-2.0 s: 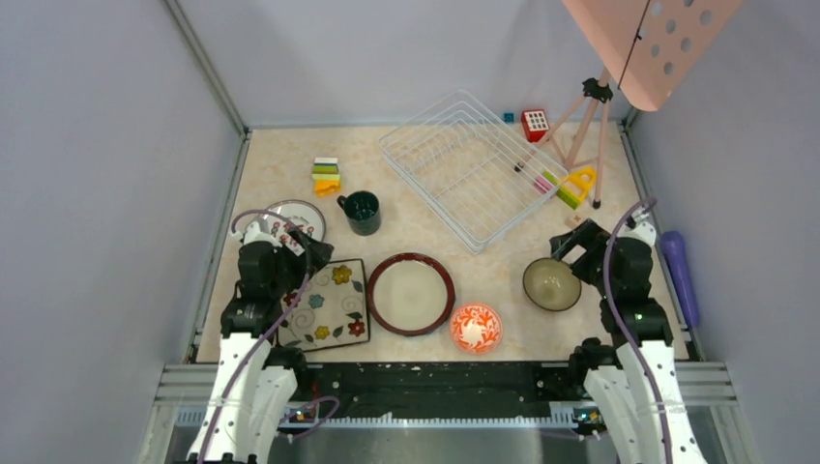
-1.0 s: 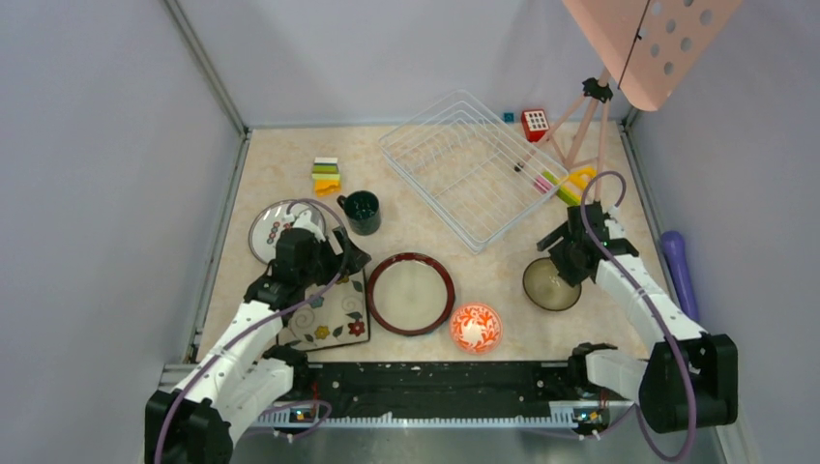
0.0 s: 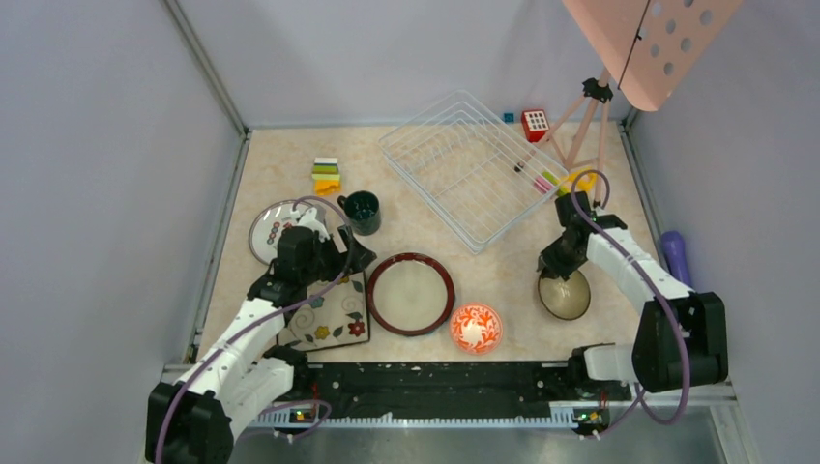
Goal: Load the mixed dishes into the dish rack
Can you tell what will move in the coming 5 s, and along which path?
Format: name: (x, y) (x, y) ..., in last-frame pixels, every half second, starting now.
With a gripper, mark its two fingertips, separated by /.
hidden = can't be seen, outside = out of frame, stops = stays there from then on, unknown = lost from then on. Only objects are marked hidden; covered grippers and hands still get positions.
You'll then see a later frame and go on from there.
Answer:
brown bowl: (562, 292) (566, 276) (549, 253) (521, 211) (495, 175) (476, 172) (470, 174) (469, 173) (469, 172) (463, 181) (452, 196)
robot's left gripper: (349, 262)/(374, 254) (353, 264)/(377, 257) (372, 252)/(395, 254) (383, 225)/(407, 233) (401, 173)/(427, 193) (445, 164)/(468, 194) (454, 155)/(476, 187) (454, 163)/(477, 193) (453, 166)/(470, 193) (444, 171)/(460, 197) (445, 176)/(460, 202)
robot's right gripper: (543, 273)/(544, 274) (546, 252)/(547, 254) (537, 234)/(539, 235) (516, 191)/(517, 192) (495, 153)/(496, 154) (483, 154)/(482, 156) (475, 152)/(474, 153) (474, 152)/(474, 153) (474, 152)/(473, 159) (484, 158)/(487, 183) (501, 172)/(512, 198)

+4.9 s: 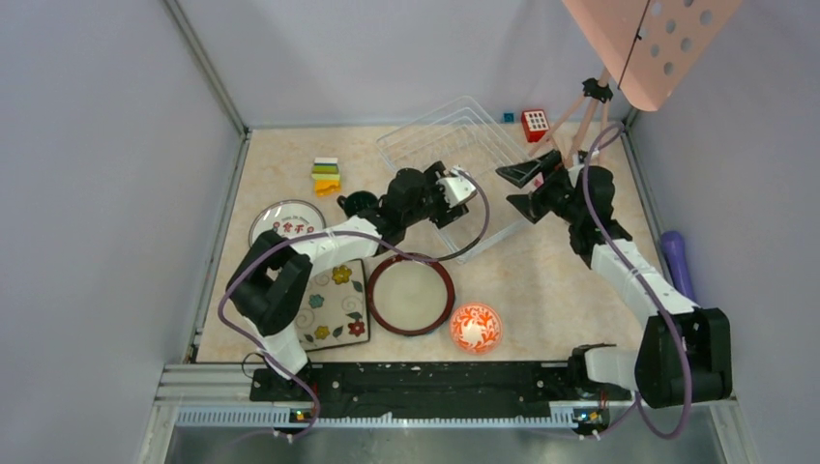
brown bowl: (451, 196) (458, 198) (460, 200) (457, 202) (456, 203) (456, 203) (461, 199) (484, 194) (472, 183) (468, 175) (473, 175)
robot's left gripper: (444, 178)/(459, 203) (461, 164)/(461, 164) (414, 148)/(423, 151) (361, 167)/(385, 159) (359, 177)/(381, 168) (353, 183)/(376, 172) (352, 185)/(375, 174) (379, 180)/(401, 178) (384, 175)/(413, 184) (406, 172)/(433, 192) (428, 172)/(452, 201)
robot's right gripper: (499, 170)/(509, 195) (510, 177)/(526, 201) (464, 164)/(489, 178) (437, 202)/(460, 198) (433, 200)/(456, 196) (422, 191)/(446, 192) (435, 193)/(436, 193) (472, 185)/(473, 186) (469, 167)/(469, 168) (477, 157)/(477, 158) (485, 153)/(485, 154)

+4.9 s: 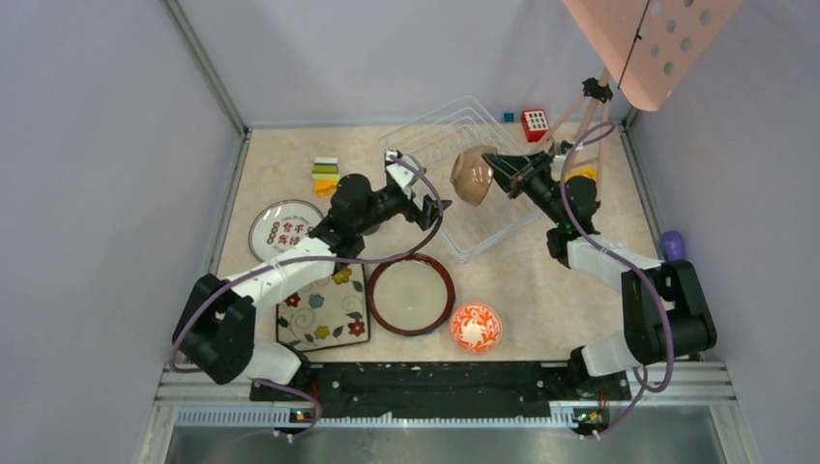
brown bowl: (473, 174) (474, 177) (474, 173) (475, 172) (476, 175) (475, 186) (473, 192) (473, 193) (488, 204) (503, 210) (505, 213)
pink tripod music stand: (625, 74) (625, 74) (625, 74) (625, 74) (625, 74) (625, 74) (625, 74) (625, 74) (625, 74) (625, 74) (579, 85)
robot's left gripper: (427, 171)/(451, 200) (442, 173)/(466, 202) (450, 169)/(475, 199) (456, 167)/(480, 199) (458, 168)/(479, 196) (454, 179)/(473, 204) (452, 188)/(467, 213) (452, 185)/(466, 210) (465, 187)/(476, 220) (466, 188)/(482, 218) (410, 167)/(444, 173)
robot's right gripper: (484, 154)/(484, 155) (487, 157)/(486, 158) (491, 149)/(491, 150) (486, 153)/(486, 153) (489, 153)/(488, 154) (486, 158)/(481, 166) (492, 166)/(485, 191) (527, 159)/(526, 190) (565, 163)/(568, 195) (550, 161)/(562, 189) (487, 171)/(511, 180)

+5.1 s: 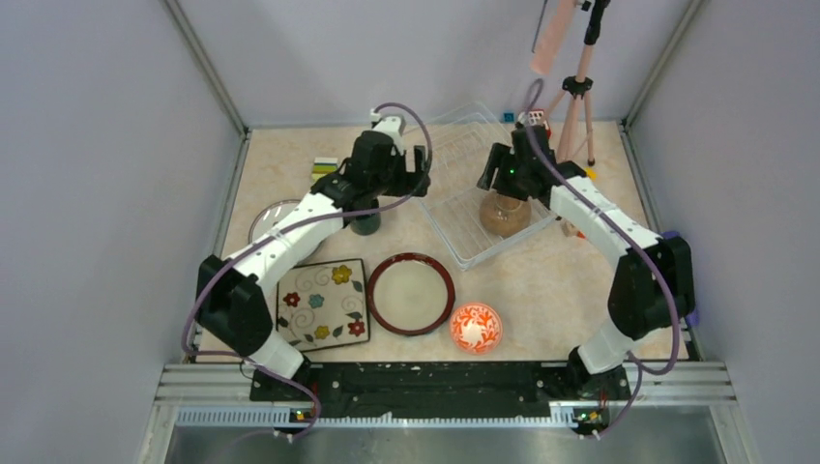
orange and white patterned bowl: (475, 328) (475, 328) (475, 328) (475, 328) (475, 328) (475, 328) (475, 328) (475, 328) (475, 328) (474, 321) (459, 278)
pink tripod music stand: (569, 87) (577, 90) (584, 93) stops
robot's left gripper: (394, 178)/(428, 180) (378, 201)/(412, 199) (388, 202)/(420, 200) (394, 203)/(422, 198) (368, 198)/(398, 192) (351, 230)/(384, 226) (345, 238)/(377, 234) (344, 246)/(376, 241) (344, 247)/(376, 242) (345, 249)/(376, 245) (357, 251)/(385, 247)
robot's right gripper: (481, 184)/(502, 190) (485, 189)/(508, 195) (473, 189)/(489, 192) (480, 205)/(495, 206) (483, 198)/(503, 199) (466, 210)/(488, 207) (441, 274)/(459, 262) (439, 322)/(456, 308) (453, 352)/(468, 341) (460, 334)/(461, 334) (436, 278)/(437, 278)

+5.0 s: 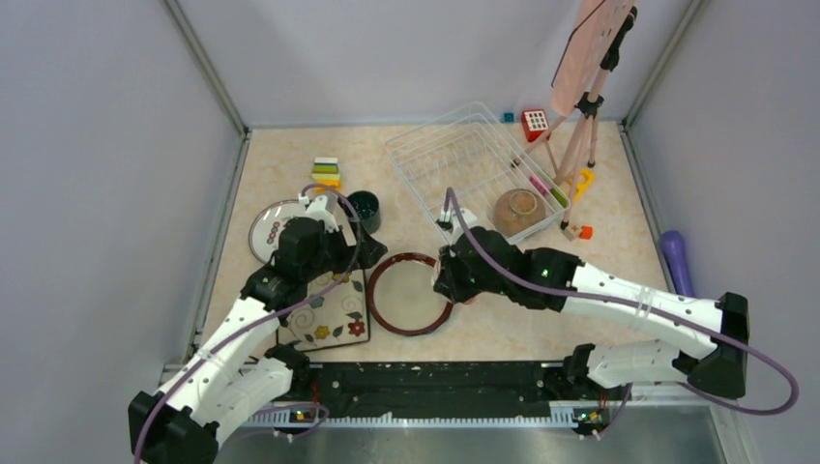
orange and white patterned bowl: (460, 281) (447, 237) (436, 198) (438, 196) (441, 196) (446, 199) (451, 201) hidden hidden hidden hidden
robot's left gripper: (356, 251)/(385, 248) (371, 220)/(397, 226) (406, 190)/(434, 211) (421, 194)/(444, 217) (426, 196)/(447, 219) (430, 201)/(447, 222) (437, 203)/(454, 223) (443, 195)/(459, 216) (461, 198)/(474, 222) (461, 202)/(469, 227) (471, 197)/(481, 231)
robot's right gripper: (437, 284)/(438, 284) (439, 196)/(439, 196) (434, 186)/(435, 187) (435, 185)/(436, 185) (437, 187)/(437, 188) (442, 189)/(444, 194) (457, 185)/(463, 200) (466, 189)/(480, 212) (502, 201)/(524, 222) (537, 233)/(564, 254) (548, 244)/(580, 268)

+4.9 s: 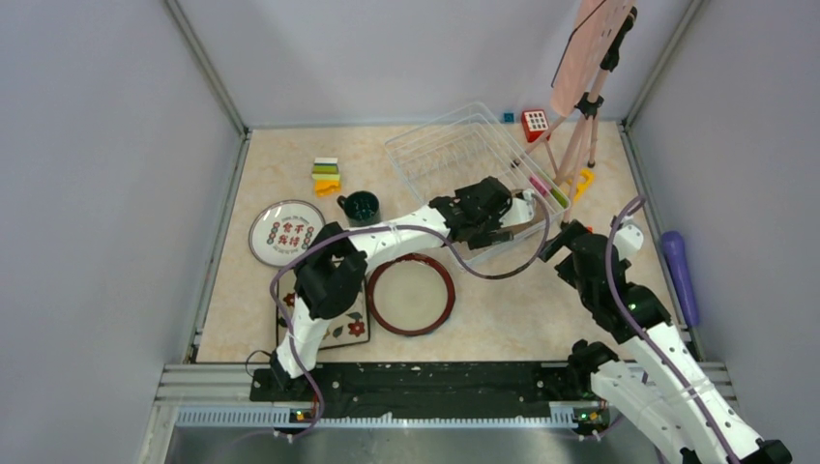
orange and white patterned bowl: hidden (468, 220) (468, 220) (468, 221) (468, 224) (471, 237) (477, 248) stops
robot's left gripper: (470, 198)/(480, 232) (459, 194)/(480, 221) (402, 189)/(431, 195) (344, 220)/(376, 216) (325, 222)/(358, 215) (325, 228)/(357, 220) (331, 229)/(362, 222) stops
robot's right gripper: (548, 243)/(580, 268) (541, 244)/(573, 265) (506, 221)/(524, 226) (458, 223)/(473, 224) (455, 193)/(470, 192) (457, 211)/(470, 209) (467, 228)/(483, 225) (474, 217)/(495, 216) (488, 222)/(501, 221) (481, 228)/(510, 226) (487, 219)/(507, 219)

